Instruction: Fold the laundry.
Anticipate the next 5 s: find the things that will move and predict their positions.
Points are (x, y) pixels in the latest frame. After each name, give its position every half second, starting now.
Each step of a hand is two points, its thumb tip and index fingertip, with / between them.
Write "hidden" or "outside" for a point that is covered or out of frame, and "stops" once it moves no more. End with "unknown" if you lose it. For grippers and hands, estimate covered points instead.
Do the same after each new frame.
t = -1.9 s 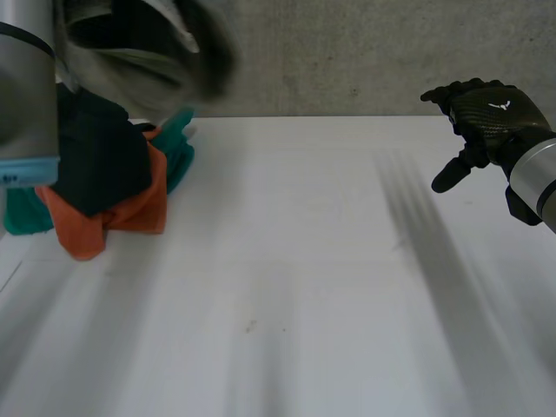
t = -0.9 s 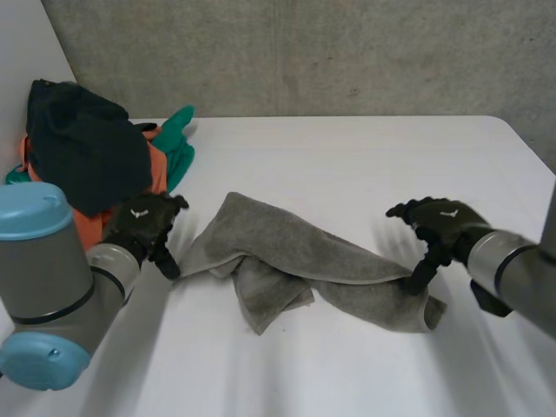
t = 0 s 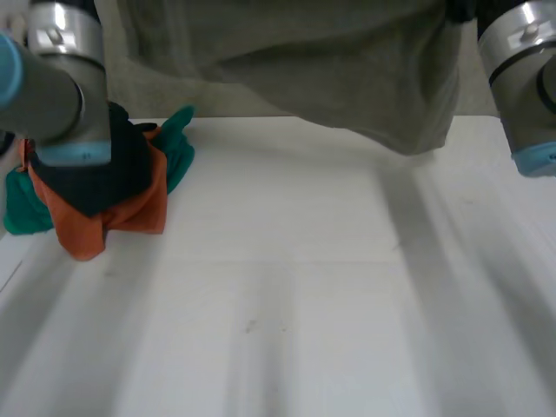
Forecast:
gray towel: (313, 56) (324, 149) (318, 185) (300, 172) (347, 215) (412, 235) (418, 207) (419, 224) (420, 230) (424, 230) (389, 209)
left robot hand: outside outside (183, 87)/(189, 72) (166, 16)/(168, 6) (147, 92)/(154, 63) (259, 225)/(281, 165) (353, 246)/(373, 203) (300, 200)/(316, 144) (343, 258)/(366, 211) (354, 246)/(373, 208) (236, 182)/(247, 156)
right robot hand: (452, 13)/(452, 0) (438, 168)/(430, 120) (401, 260)/(397, 192) (417, 215)/(420, 167) (510, 159)/(501, 143) (503, 151)/(485, 136) (484, 79)/(465, 63) (488, 100)/(475, 87) (489, 107)/(477, 95) (504, 112)/(494, 100) (534, 134)/(524, 118)

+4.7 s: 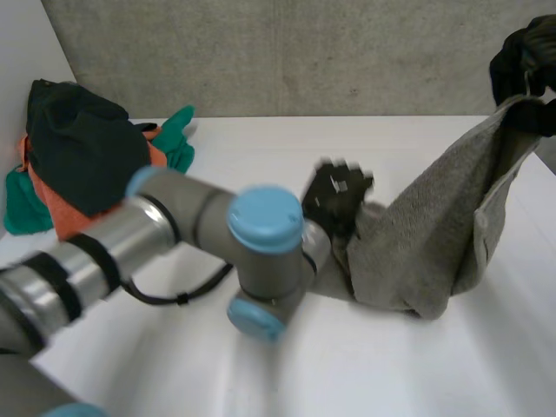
gray towel: (426, 230) (365, 195) (352, 115) (345, 127) (346, 187) (347, 191) (347, 195) (347, 265) (356, 235) (356, 235) (380, 232)
left robot hand: (352, 230)/(368, 195) (159, 149)/(167, 130) outside outside (169, 169)/(173, 154) (165, 170)/(170, 155) (165, 175)/(170, 161) (148, 337)/(165, 308) (185, 189)/(195, 169) (214, 195)/(229, 127) (205, 209)/(220, 134)
right robot hand: (511, 116)/(502, 102) (549, 146)/(539, 129) outside outside (462, 228)/(456, 211) (467, 243)/(463, 226) (460, 248)/(455, 230) (549, 304)/(530, 291) (502, 204)/(488, 185) (494, 208)/(473, 145) (455, 201)/(431, 155)

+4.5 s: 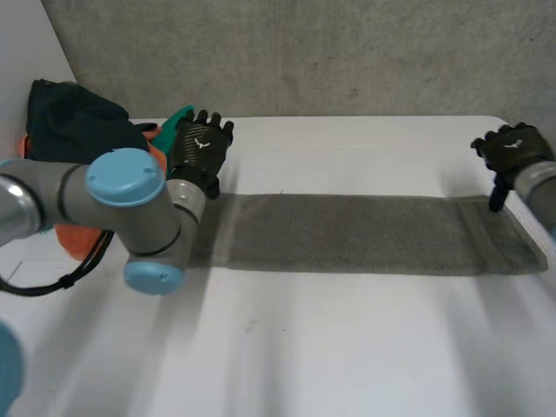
gray towel: (356, 235) (380, 232) (404, 230) (369, 245) (356, 248) (330, 246) (333, 247) (335, 243) (340, 235) (461, 177) (514, 174)
left robot hand: (214, 195)/(229, 127) (205, 209)/(220, 134) (197, 223)/(211, 142) (237, 219)/(257, 136) (258, 234)/(281, 151) (266, 241)/(284, 159) (302, 253)/(322, 175) (296, 242)/(328, 158) (320, 244)/(382, 148) (331, 241)/(402, 141) (331, 237)/(398, 136)
right robot hand: (494, 208)/(473, 145) (455, 201)/(431, 155) (415, 193)/(388, 165) (389, 263)/(352, 195) (413, 233)/(395, 189) (336, 276)/(300, 218) (378, 248)/(358, 181) (395, 236)/(376, 175) (386, 249)/(377, 210) (493, 188)/(495, 165) outside

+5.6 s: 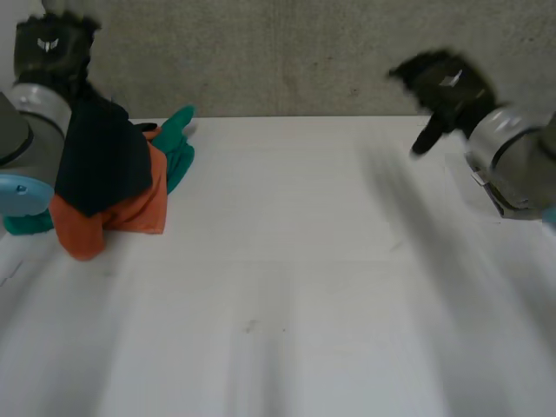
dark navy shorts: (88, 146) (163, 186) (239, 227) (269, 243) (276, 238) (275, 248) (271, 256) (281, 228) (298, 180) (315, 132) (311, 131)
left robot hand: (103, 104)/(96, 24) (173, 169)/(177, 97) (243, 233)/(258, 169) (269, 303)/(293, 233) (256, 273)/(273, 221) (210, 251)/(226, 210) (193, 310)/(205, 254) (191, 276)/(199, 222) (178, 168)/(186, 130) (164, 59)/(174, 37) (177, 83)/(186, 60)
right robot hand: (415, 152)/(390, 74) (427, 182)/(401, 103) (438, 212)/(411, 132) (402, 253)/(364, 188) (384, 233)/(353, 197) (372, 248)/(347, 217) (361, 272)/(334, 235) (375, 219)/(352, 186) (400, 135)/(381, 109) (425, 51)/(410, 31) (411, 83)/(399, 61)

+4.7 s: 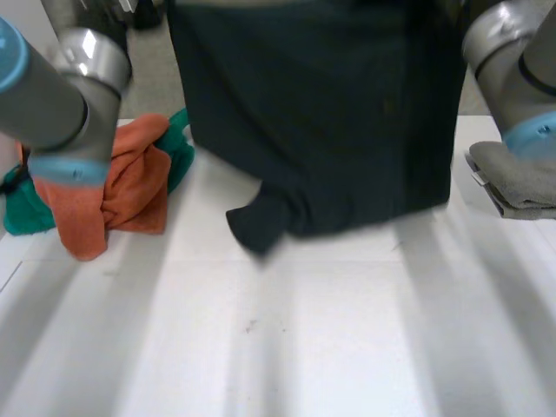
dark navy shorts: (321, 113) (304, 143) (345, 234) (361, 274) (356, 281) (344, 299) (368, 243) (385, 242) (402, 241) (383, 237) (348, 248)
left robot hand: (159, 16)/(169, 0) (189, 129)/(197, 100) (197, 308)/(212, 275) (221, 325)/(242, 274) (220, 340)/(242, 300) (201, 336)/(231, 293) (273, 157)/(284, 126) (268, 183)/(284, 129) (264, 209)/(284, 131) (263, 203)/(282, 109) (287, 186)/(308, 94)
right robot hand: (434, 17)/(421, 0) (395, 126)/(384, 102) (414, 295)/(390, 268) (433, 307)/(406, 281) (439, 317)/(409, 290) (471, 354)/(439, 325) (466, 228)/(450, 203) (491, 238)/(475, 211) (516, 248)/(499, 218) (398, 222)/(378, 179) (369, 221)/(356, 128)

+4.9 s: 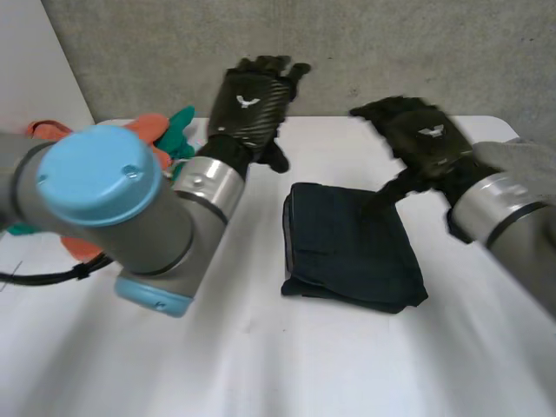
dark navy shorts: (349, 248) (344, 251) (345, 252) (346, 246) (389, 172) (449, 137) (503, 155) (525, 162) stops
orange towel: (97, 181) (97, 181) (97, 181) (97, 181) (97, 181) (97, 181) (97, 181) (102, 176) (110, 168) (175, 175) (256, 216)
left robot hand: (284, 168)/(307, 69) (301, 262)/(312, 196) (322, 221)/(362, 131) (325, 211)/(400, 120) (336, 217)/(411, 112) (348, 216)/(416, 97) (353, 223)/(420, 107) (290, 199)/(342, 107) (184, 155)/(207, 103) (188, 159)/(199, 125) (225, 197)/(239, 137)
right robot hand: (365, 211)/(352, 112) (387, 261)/(371, 194) (394, 279)/(364, 212) (383, 277)/(361, 222) (419, 185)/(406, 146) outside outside outside outside (427, 237)/(394, 175) (420, 252)/(386, 189)

